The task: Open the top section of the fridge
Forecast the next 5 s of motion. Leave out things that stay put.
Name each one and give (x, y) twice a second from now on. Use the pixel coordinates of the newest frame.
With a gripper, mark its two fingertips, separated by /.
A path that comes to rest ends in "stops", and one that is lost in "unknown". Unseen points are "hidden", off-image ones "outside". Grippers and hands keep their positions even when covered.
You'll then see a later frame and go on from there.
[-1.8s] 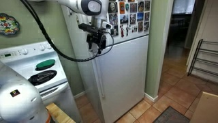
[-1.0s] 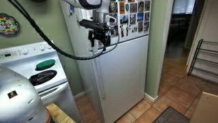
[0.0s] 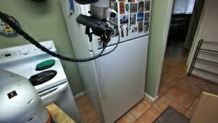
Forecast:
gripper: (104, 47)/(91, 42) (98, 35)/(86, 31) (99, 30)/(87, 26) (97, 27)/(85, 23) (96, 25)/(86, 22) (92, 24)/(87, 23) (92, 24)/(88, 23) (95, 24)/(90, 23) (100, 24)/(95, 23) stops

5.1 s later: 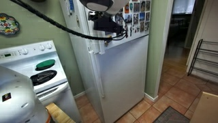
white freezer door with magnets: (123, 21) (124, 21) (125, 22) (126, 22) (127, 22) (128, 23) (128, 23) (130, 23) stops
gripper: (99, 24)/(94, 23) (104, 23)/(99, 22) (111, 23)/(106, 22) (118, 24)/(106, 22) (119, 24)/(106, 22) (124, 22)/(111, 22) (127, 22)/(114, 21) (134, 21)/(120, 22) (140, 19)/(125, 22) (140, 18)/(125, 22) (148, 11)/(132, 19)

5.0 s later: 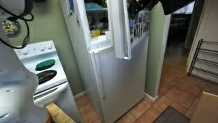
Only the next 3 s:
gripper: (148, 11)/(132, 19) outside/(130, 4) outside outside outside outside outside

